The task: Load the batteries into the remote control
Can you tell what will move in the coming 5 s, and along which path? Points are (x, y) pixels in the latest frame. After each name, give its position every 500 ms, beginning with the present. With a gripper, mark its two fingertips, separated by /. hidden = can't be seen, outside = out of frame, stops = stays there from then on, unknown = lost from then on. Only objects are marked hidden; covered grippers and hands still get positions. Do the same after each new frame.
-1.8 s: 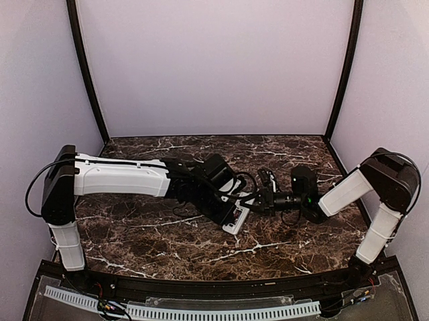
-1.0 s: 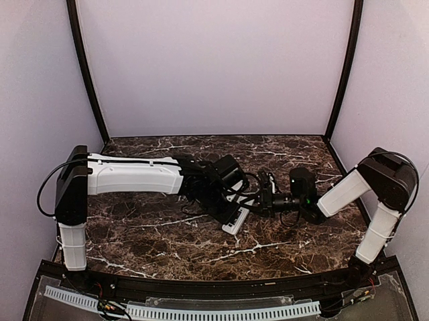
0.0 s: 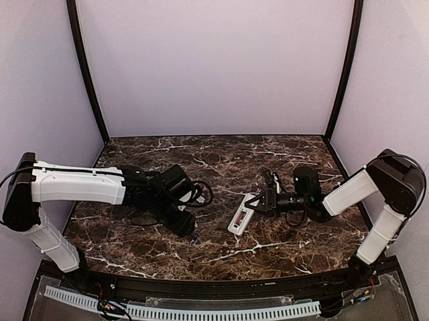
white remote control: (243, 215) (243, 214) (245, 213) (249, 210) (251, 210) (252, 209) (253, 207) (255, 204) (254, 207) stops
small purple battery: (194, 239) hidden hidden hidden hidden hidden (186, 223) stops
robot's left gripper: (180, 223)/(193, 231) (177, 236)/(187, 242) (189, 235)/(190, 236) (189, 217)/(191, 217) (185, 221)/(187, 220) (183, 226)/(190, 222) (173, 202)/(198, 198) (180, 201)/(185, 222) (190, 210)/(186, 228) (190, 218)/(185, 233) (187, 223)/(185, 231)
robot's right gripper: (246, 205)/(247, 206) (246, 205)/(248, 207) (248, 203)/(250, 205) (253, 200)/(255, 202) (255, 199)/(257, 201) (255, 201)/(257, 202) (256, 199)/(258, 200) (259, 193)/(260, 194) (258, 197)/(259, 197) stops

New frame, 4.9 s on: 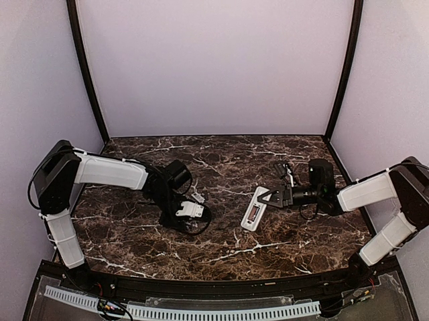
white remote control: (255, 209) (255, 209) (253, 211) (246, 215) (240, 217) (238, 216) stops
robot's left gripper: (188, 221)/(184, 232) (189, 230)/(189, 232) (206, 218)/(207, 220) (221, 216)/(223, 217) (233, 219)/(235, 220) (229, 221)/(231, 222) stops
robot's right gripper: (259, 199)/(260, 200) (259, 199)/(260, 199) (255, 201)/(256, 203) (248, 206)/(249, 207) (243, 207)/(244, 209) (241, 206)/(242, 208) stops

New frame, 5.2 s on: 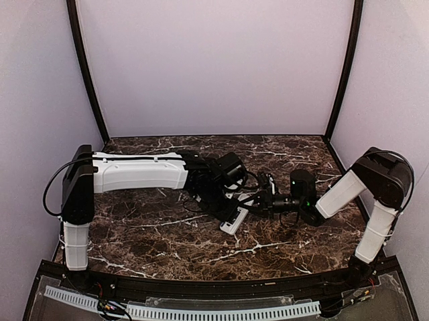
white remote control: (236, 214) (235, 211) (235, 210) (241, 215) (246, 216) (247, 215) (248, 215) (248, 216) (248, 214) stops
robot's left gripper: (228, 218)/(230, 220) (227, 216)/(229, 217) (224, 209)/(227, 211) (220, 199)/(223, 200) (206, 219)/(208, 220) (203, 221)/(207, 223) (194, 225)/(199, 228) (197, 224)/(199, 225) (204, 209)/(206, 211) (207, 206)/(209, 207) (209, 208)/(212, 209)
robot's right gripper: (241, 204)/(242, 206) (240, 202)/(241, 204) (240, 198)/(241, 200) (246, 209)/(248, 211) (250, 206)/(252, 208) (251, 206)/(253, 208) (252, 205)/(253, 207) (251, 206)/(253, 208) (251, 204)/(253, 206) stops

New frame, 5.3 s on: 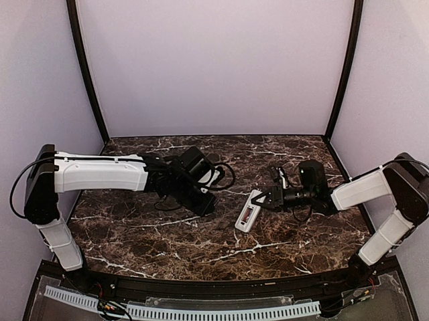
white remote control: (249, 211) (248, 210) (244, 210) (241, 209) (239, 208) (238, 209) (237, 210) (237, 210) (237, 210) (238, 210) (240, 212)
small purple battery: (215, 204) (221, 201) (230, 202) (235, 208) (236, 210) (235, 211) (235, 212) (234, 212) (234, 213) (234, 213) (237, 215)
robot's left gripper: (211, 209)/(213, 210) (215, 208)/(217, 209) (226, 209)/(228, 210) (230, 220)/(232, 221) (229, 220)/(231, 220) (228, 220)/(230, 220) (228, 218)/(232, 219) (226, 216)/(234, 219) (228, 207)/(239, 210) (210, 187)/(227, 200) (216, 195)/(223, 216)
robot's right gripper: (253, 201)/(254, 202) (253, 200)/(254, 201) (248, 201)/(249, 203) (244, 200)/(246, 202) (243, 198)/(244, 200) (242, 200)/(243, 202) (241, 200)/(242, 202) (242, 200)/(243, 202) stops

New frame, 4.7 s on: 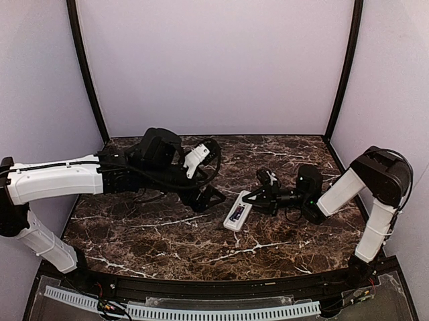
white remote control: (239, 211) (241, 214) (242, 214) (240, 213) (238, 214) (239, 215) (239, 216) (239, 215) (240, 210) (244, 199) (244, 195)
small purple battery: (235, 213) (238, 216) (240, 216) hidden hidden hidden hidden hidden (237, 214) (240, 204) (240, 200)
robot's left gripper: (208, 178)/(225, 199) (224, 212)/(224, 228) (234, 221)/(233, 227) (237, 221)/(236, 228) (236, 222)/(235, 227) (237, 220)/(237, 223) (235, 220)/(235, 224) (231, 217)/(230, 224) (226, 200)/(230, 214) (200, 210)/(212, 219) (207, 219)/(217, 226)
robot's right gripper: (244, 199)/(243, 203) (245, 202)/(245, 206) (244, 203)/(244, 206) (243, 203)/(243, 206) (242, 203)/(242, 206) (242, 205)/(242, 208) (242, 206)/(243, 209) (242, 205)/(243, 208) (242, 202)/(242, 205) (245, 188)/(247, 188) (243, 188)/(247, 187)

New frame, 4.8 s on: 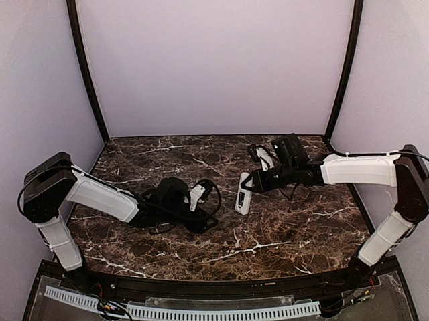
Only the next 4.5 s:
white remote control: (245, 193) (242, 197) (244, 198) (262, 197) (280, 196) (282, 196) (277, 195) (273, 195) stops
small purple battery: (241, 199) (239, 203) (240, 218) (244, 225) (247, 228) hidden hidden hidden (194, 221) (194, 221)
robot's left gripper: (207, 215)/(217, 222) (207, 218)/(217, 224) (209, 219)/(217, 224) (219, 210)/(226, 215) (237, 220)/(245, 230) (245, 220)/(249, 226) (212, 222)/(213, 223) (194, 221)/(196, 221) (183, 221)/(198, 218) (186, 186)/(202, 208)
robot's right gripper: (243, 186)/(246, 185) (238, 191)/(242, 189) (240, 193)/(244, 190) (266, 181)/(270, 180) (280, 188)/(283, 188) (284, 187)/(287, 187) (278, 187)/(280, 188) (275, 186)/(277, 187) stops

